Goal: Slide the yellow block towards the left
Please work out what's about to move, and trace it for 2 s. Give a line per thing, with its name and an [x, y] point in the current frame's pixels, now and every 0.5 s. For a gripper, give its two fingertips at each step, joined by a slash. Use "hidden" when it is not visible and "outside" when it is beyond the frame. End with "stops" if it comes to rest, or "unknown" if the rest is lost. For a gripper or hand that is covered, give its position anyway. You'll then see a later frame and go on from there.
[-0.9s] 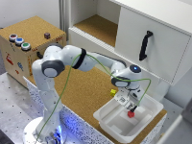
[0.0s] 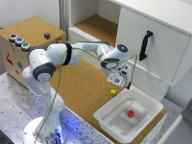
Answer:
gripper: [119, 82]/[109, 77] [114, 82]/[109, 80] [114, 86]/[113, 86] [118, 89]/[118, 89] [118, 91]/[118, 90]

